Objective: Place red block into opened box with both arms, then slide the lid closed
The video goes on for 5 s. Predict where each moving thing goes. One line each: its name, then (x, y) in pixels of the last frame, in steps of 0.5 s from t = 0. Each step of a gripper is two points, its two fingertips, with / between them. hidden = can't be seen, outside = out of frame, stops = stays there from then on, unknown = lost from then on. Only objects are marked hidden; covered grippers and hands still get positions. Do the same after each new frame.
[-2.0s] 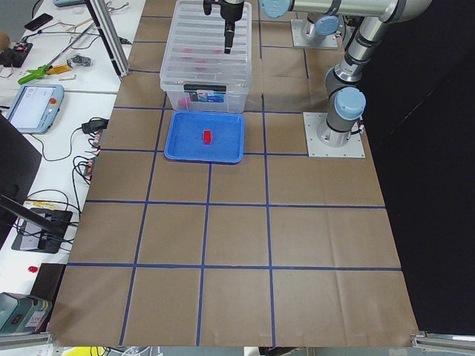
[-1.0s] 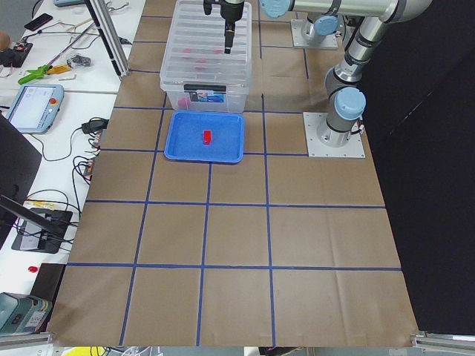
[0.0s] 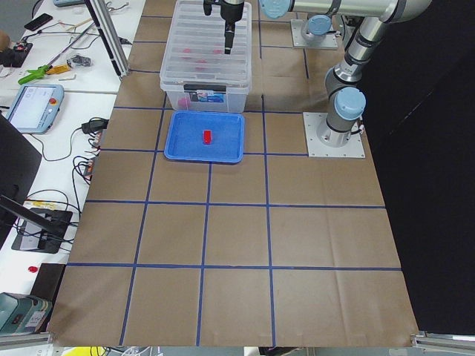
red block: (207, 136) (207, 136) (207, 136) (207, 136) (207, 136) (207, 136) (207, 136) (207, 136) (207, 133) (207, 127) (208, 122)
clear ribbed box lid: (209, 40) (209, 39) (209, 35) (209, 32) (210, 27) (210, 20) (211, 13) stops
robot's left gripper: (227, 54)/(228, 40) (227, 54)/(228, 40) (227, 55)/(228, 40) (227, 57)/(233, 43) (223, 67)/(240, 56) (210, 81)/(231, 78) (201, 105)/(223, 104) (198, 125)/(218, 124) (195, 136)/(214, 135) (200, 138)/(214, 137) (203, 131)/(211, 131)
robot's right gripper: outside (224, 7)/outside (224, 8)/outside (223, 5)/outside outside outside outside outside outside outside outside

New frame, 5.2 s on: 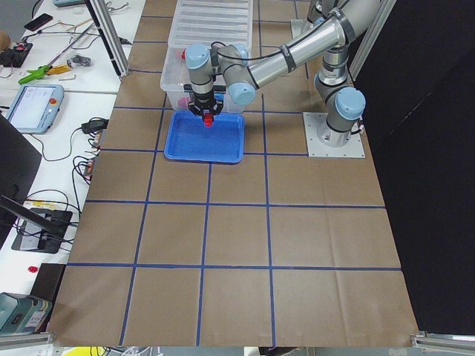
red block: (208, 119) (208, 102) (209, 85) (209, 73) hidden hidden hidden hidden hidden hidden hidden
robot's left gripper: (205, 121)/(213, 121) (209, 93)/(217, 92) (208, 69)/(215, 69) (207, 83)/(214, 83) (206, 96)/(212, 96) (202, 92)/(216, 92) (207, 69)/(227, 67) (210, 54)/(230, 48) (214, 46)/(224, 35) (219, 45)/(222, 31) (220, 48)/(221, 34)

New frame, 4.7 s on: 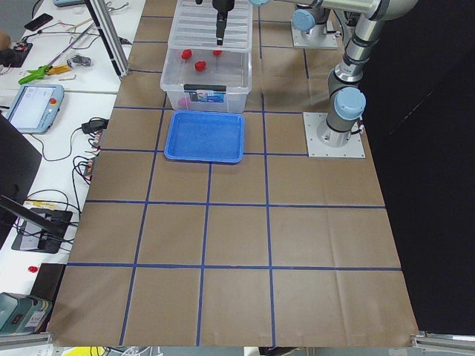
clear ribbed box lid: (212, 10) (212, 10) (211, 13) (211, 16) (211, 20) (210, 24) (210, 29) (209, 33) (209, 38) stops
robot's right gripper: outside outside outside outside outside outside outside (223, 2)/outside (222, 5)/outside (222, 6)/outside outside

